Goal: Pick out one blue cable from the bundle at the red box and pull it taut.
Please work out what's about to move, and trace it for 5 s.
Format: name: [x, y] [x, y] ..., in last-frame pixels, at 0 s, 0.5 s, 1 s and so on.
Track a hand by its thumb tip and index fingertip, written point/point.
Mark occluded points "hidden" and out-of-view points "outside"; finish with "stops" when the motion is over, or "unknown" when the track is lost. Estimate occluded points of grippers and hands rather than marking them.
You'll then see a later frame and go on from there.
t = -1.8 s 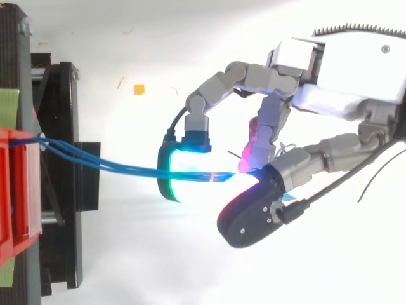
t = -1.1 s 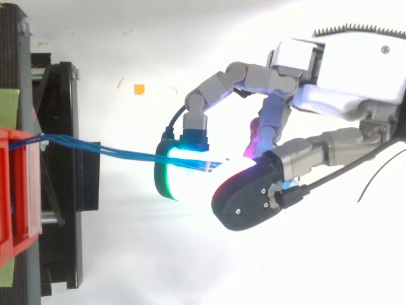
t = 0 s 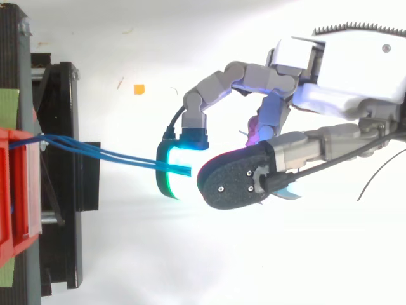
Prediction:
blue cable: [165, 165] [165, 182] [165, 175] [165, 168] stops
blue cable: [162, 168] [162, 187] [162, 179] [162, 170] stops
blue cable: [161, 166] [161, 183] [161, 176] [161, 168] stops
robot hand: [198, 187]/[186, 194] [204, 203]/[185, 193] [207, 207]/[185, 192] [210, 211]/[186, 192] [208, 214]/[186, 191] [210, 218]/[186, 191] [208, 213]/[188, 192] [207, 214]/[190, 192] [218, 234]/[191, 193] [219, 233]/[190, 194] [201, 201]/[188, 195]

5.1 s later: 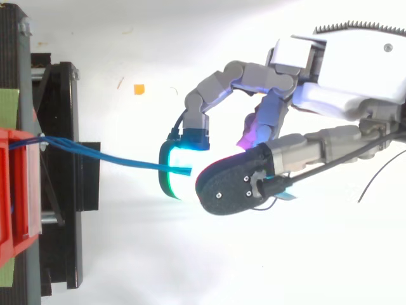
blue cable: [165, 166] [165, 169] [165, 173] [165, 175] [165, 176] [165, 177] [165, 179] [165, 184] [165, 188] [165, 186] [165, 185]
blue cable: [162, 168] [162, 171] [162, 177] [162, 179] [162, 180] [162, 181] [162, 182] [162, 192] [161, 202] stops
blue cable: [161, 167] [161, 170] [161, 175] [161, 176] [161, 177] [161, 178] [161, 180] [161, 184] [161, 189] [161, 187] [161, 185]
robot hand: [197, 194]/[188, 195] [197, 200]/[188, 195] [202, 205]/[188, 196] [206, 209]/[189, 197] [209, 214]/[190, 198] [211, 218]/[190, 198] [213, 222]/[191, 198] [222, 237]/[190, 198] [231, 252]/[190, 198] [229, 250]/[188, 197] [226, 247]/[186, 197]

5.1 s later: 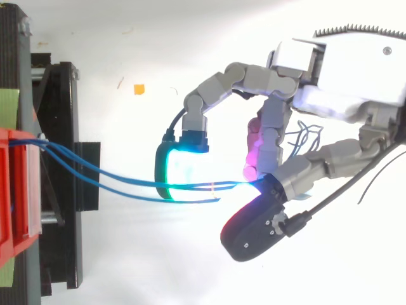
blue cable: [165, 184] [165, 178] [165, 175] [165, 174] [165, 178] [165, 183] [165, 181] [165, 179] [165, 175] stops
blue cable: [161, 200] [162, 189] [162, 184] [162, 184] [160, 206] [159, 212] [160, 205] [160, 200] [161, 194] stops
blue cable: [161, 185] [161, 181] [161, 181] [161, 182] [160, 196] [159, 203] [159, 202] [160, 196] [161, 186] stops
robot hand: [226, 247]/[185, 197] [222, 238]/[182, 196] [217, 228]/[180, 195] [210, 218]/[180, 194] [214, 231]/[184, 194] [216, 232]/[184, 198] [219, 238]/[183, 197] [213, 226]/[180, 195] [207, 209]/[179, 193] [205, 206]/[179, 193] [204, 206]/[180, 193]

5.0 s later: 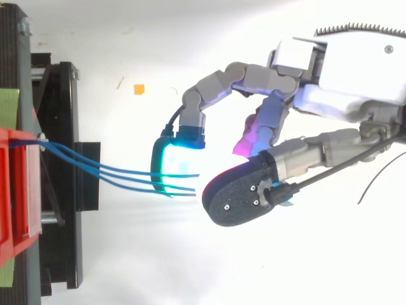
blue cable: [161, 193] [161, 193] [161, 194] [161, 197] [161, 202] [161, 195] [162, 192] [162, 192] [164, 189] [155, 203] [124, 238]
blue cable: [161, 184] [161, 185] [161, 184] [118, 207] [63, 235] [80, 214] [85, 209] [86, 208] [86, 208] [86, 208] [83, 211]
robot hand: [204, 206]/[180, 193] [202, 209]/[180, 193] [203, 215]/[181, 194] [211, 226]/[183, 196] [219, 238]/[185, 197] [211, 223]/[186, 196] [205, 211]/[187, 196] [200, 198]/[187, 196] [199, 199]/[189, 193] [199, 203]/[190, 196] [199, 203]/[189, 195]

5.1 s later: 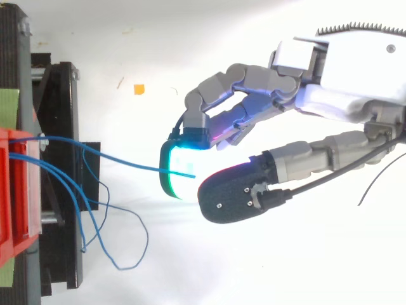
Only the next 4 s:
blue cable: [165, 171] [166, 168] [170, 176] [170, 159] [169, 144] stops
robot hand: [199, 203]/[189, 194] [206, 196]/[199, 191] [259, 207]/[247, 203] [260, 189]/[241, 191] [252, 172]/[225, 170] stops

